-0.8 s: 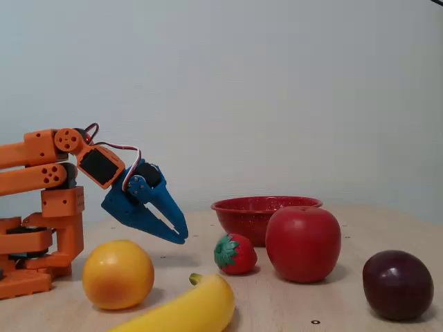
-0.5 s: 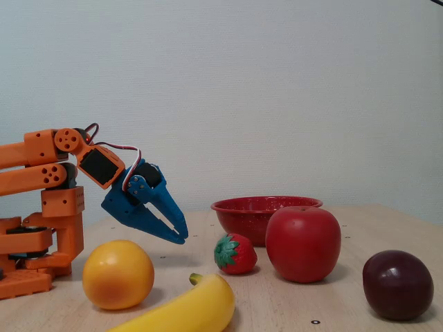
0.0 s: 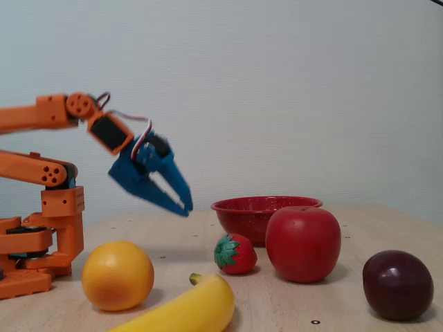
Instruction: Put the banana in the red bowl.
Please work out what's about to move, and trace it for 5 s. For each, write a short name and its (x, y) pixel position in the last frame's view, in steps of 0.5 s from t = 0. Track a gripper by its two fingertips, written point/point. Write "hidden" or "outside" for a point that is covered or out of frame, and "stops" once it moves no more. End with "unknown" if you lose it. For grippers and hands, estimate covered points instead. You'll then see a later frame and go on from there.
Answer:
yellow banana: (179, 315) (179, 315) (179, 315) (181, 315) (190, 317) (176, 280) (220, 153) (252, 120) (244, 169) (258, 195) (266, 197)
blue robot gripper: (187, 215)/(191, 209) (206, 194)/(211, 187) (189, 249)/(242, 242) (174, 301)/(270, 297) (169, 327)/(259, 331) (178, 282)/(244, 291) (237, 168)/(290, 159) (253, 138)/(282, 118) (237, 183)/(263, 169) (233, 201)/(267, 184) (246, 156)/(264, 145)

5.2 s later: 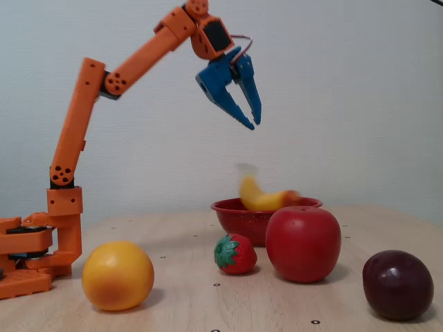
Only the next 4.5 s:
yellow banana: (264, 197) (262, 197) (259, 197) (262, 197) (282, 199) (280, 199) (274, 199) stops
blue robot gripper: (253, 129)/(258, 124) (223, 167)/(228, 162) (193, 206)/(197, 200) (171, 239)/(175, 233) (179, 248)/(183, 241) (179, 248)/(183, 241) (180, 247)/(183, 241) (181, 245)/(184, 239) (182, 243)/(186, 236) (183, 241)/(187, 234)

